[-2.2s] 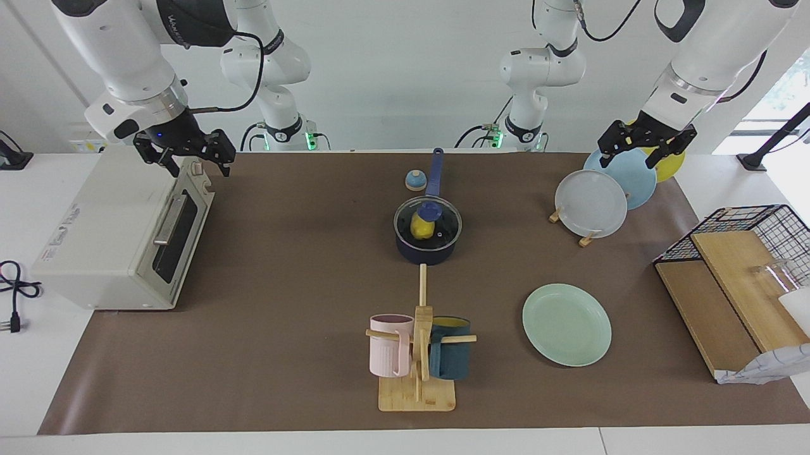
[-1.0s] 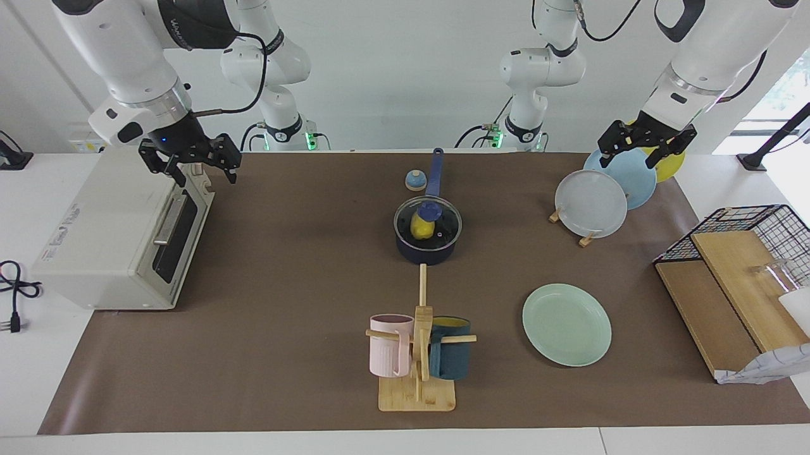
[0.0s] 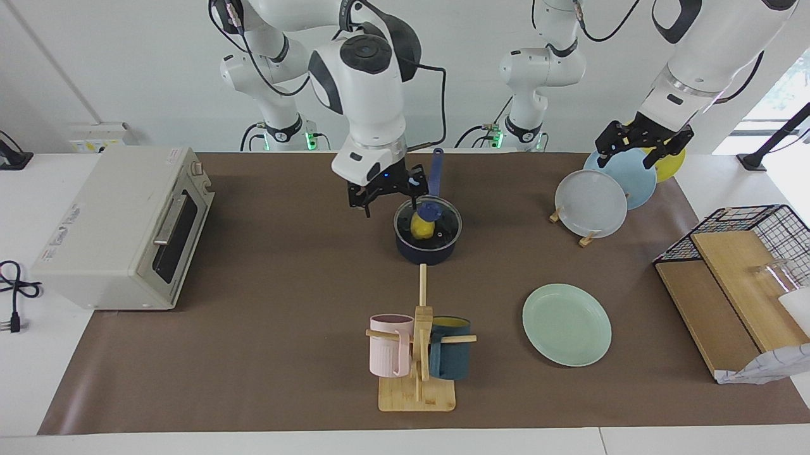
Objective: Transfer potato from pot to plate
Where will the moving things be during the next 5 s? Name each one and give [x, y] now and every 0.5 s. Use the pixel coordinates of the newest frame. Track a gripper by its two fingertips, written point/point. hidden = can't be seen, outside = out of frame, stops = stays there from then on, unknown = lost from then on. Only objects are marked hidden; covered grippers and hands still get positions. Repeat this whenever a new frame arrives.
glass lid with blue knob: [428, 221] [428, 221] [428, 221] [428, 221] [427, 221] [405, 230] [335, 257] [267, 271] stops
robot's left gripper: [604, 165]/[647, 165] [604, 165]/[648, 164] [605, 165]/[648, 165] [605, 166]/[649, 165] [606, 167]/[650, 167] [604, 168]/[648, 167] [498, 184]/[538, 182] [419, 220]/[453, 219] [413, 227]/[445, 224] stops
robot's right gripper: [368, 216]/[410, 209] [410, 224]/[447, 217] [416, 224]/[450, 216] [414, 222]/[446, 214] [418, 222]/[441, 216] [403, 224]/[428, 219] [304, 261]/[332, 254] [253, 270]/[279, 263] [248, 269]/[272, 262] [242, 265]/[278, 256] [205, 212]/[250, 207]

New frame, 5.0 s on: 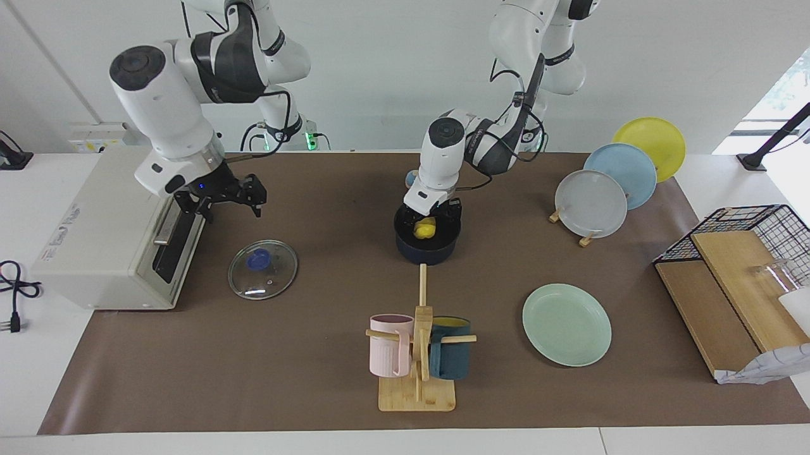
yellow potato: [424, 226] [428, 226] [433, 226] [467, 217] [559, 250] [560, 274] [561, 298] [562, 318] stops
robot's left gripper: [412, 231]/[443, 227] [417, 232]/[437, 230] [420, 232]/[441, 230] [458, 219]/[481, 214] [558, 259]/[583, 257] [559, 321]/[584, 320] [556, 321]/[584, 322] [586, 282]/[628, 282] [613, 193]/[657, 192] [597, 183]/[638, 182] [602, 177]/[645, 175]
robot's right gripper: [202, 209]/[247, 204] [175, 191]/[220, 189] [170, 182]/[216, 181] [167, 183]/[213, 183] [164, 184]/[209, 183] [164, 183]/[210, 183] [164, 183]/[210, 183] [167, 183]/[213, 183] [176, 183]/[222, 182] stops

